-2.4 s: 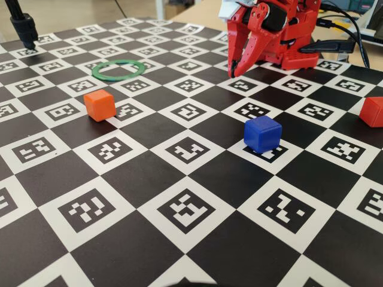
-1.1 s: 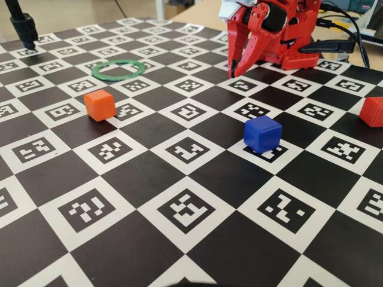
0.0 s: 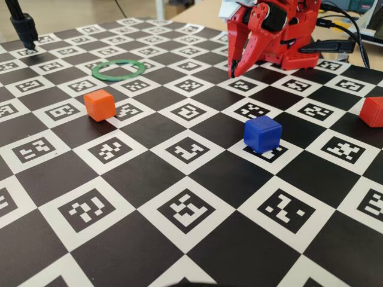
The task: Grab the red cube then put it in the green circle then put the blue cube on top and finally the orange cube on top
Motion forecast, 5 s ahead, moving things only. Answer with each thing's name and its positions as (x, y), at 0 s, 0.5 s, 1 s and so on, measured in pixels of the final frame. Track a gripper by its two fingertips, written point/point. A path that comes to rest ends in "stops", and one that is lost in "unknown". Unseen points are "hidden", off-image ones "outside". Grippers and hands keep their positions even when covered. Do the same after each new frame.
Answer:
red robot gripper: (236, 76)/(231, 77) (235, 76)/(231, 77) (235, 76)/(230, 77) (242, 45)/(237, 46) outside outside outside outside outside outside (362, 111)/(376, 96)

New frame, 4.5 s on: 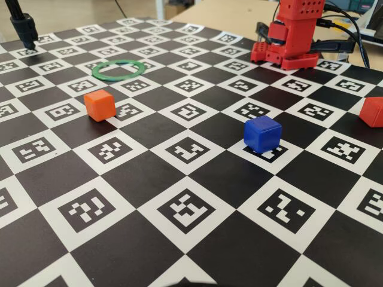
red cube: (375, 112) (375, 112) (375, 112) (375, 112) (375, 112) (375, 112) (375, 112) (375, 112) (376, 113) (377, 113) (366, 97)
red robot gripper: outside (362, 111)/(376, 96) (365, 114)/(376, 98) (369, 120)/(375, 102) (373, 124)/(374, 105) (377, 125)/(374, 106) (381, 125)/(373, 107) (382, 126)/(373, 107) (382, 126)/(375, 109) (382, 125)/(375, 110) (370, 110)/(362, 95)

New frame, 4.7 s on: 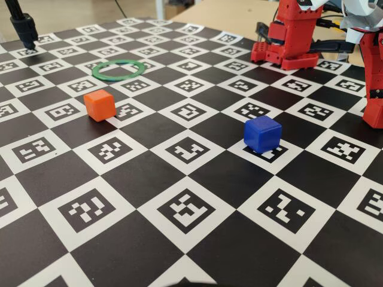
red cube: (378, 113) (358, 86) (307, 54) (220, 18) (166, 0) (137, 3) (116, 13) (110, 27) (119, 45) (119, 51) (119, 47)
red robot gripper: (382, 125)/(374, 110) (362, 100)/(353, 85) (308, 68)/(306, 53) (215, 25)/(226, 17) (158, 1)/(174, 0) (126, 4)/(145, 2) (104, 16)/(125, 10) (98, 31)/(119, 24) (107, 50)/(127, 42) (107, 56)/(127, 48) (107, 51)/(127, 45)

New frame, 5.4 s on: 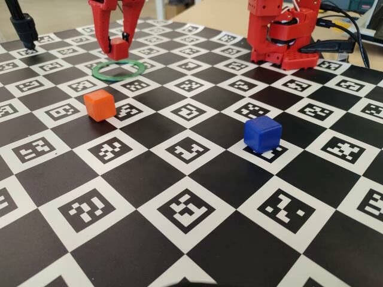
red cube: (119, 50) (119, 52) (119, 56) (119, 60) (120, 62) (120, 62) (124, 63) stops
red robot gripper: (107, 54)/(127, 47) (108, 57)/(128, 50) (107, 60)/(127, 53) (108, 64)/(128, 57) (109, 66)/(128, 59) (108, 67)/(128, 60) (111, 71)/(133, 63) (103, 72)/(133, 63) (100, 72)/(133, 63) (98, 66)/(131, 57) (87, 40)/(123, 36)

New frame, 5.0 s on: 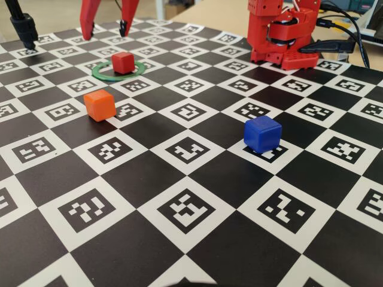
red robot gripper: (87, 40)/(123, 36) (86, 15)/(127, 14) outside (181, 39)/(227, 31) (229, 66)/(271, 57) (244, 98)/(282, 87) (238, 127)/(275, 114) (235, 144)/(274, 128) (233, 147)/(275, 131) (232, 146)/(280, 133) (237, 146)/(286, 135)

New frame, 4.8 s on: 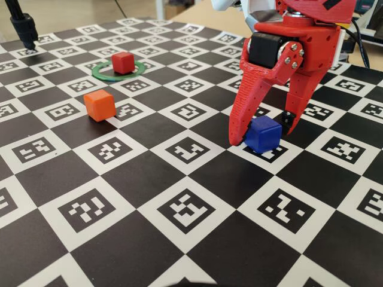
blue cube: (263, 135) (263, 135) (264, 134) (264, 133) (255, 91) (212, 33) (163, 13) (124, 15) (110, 22) (109, 32) (115, 40)
red robot gripper: (235, 145)/(285, 135) (239, 148)/(287, 137) (248, 148)/(284, 138) (255, 147)/(281, 137) (247, 105)/(270, 94) (203, 44)/(225, 35) (155, 22)/(175, 15) (115, 22)/(134, 16) (101, 29)/(121, 24) (100, 40)/(120, 35) (107, 49)/(126, 42)

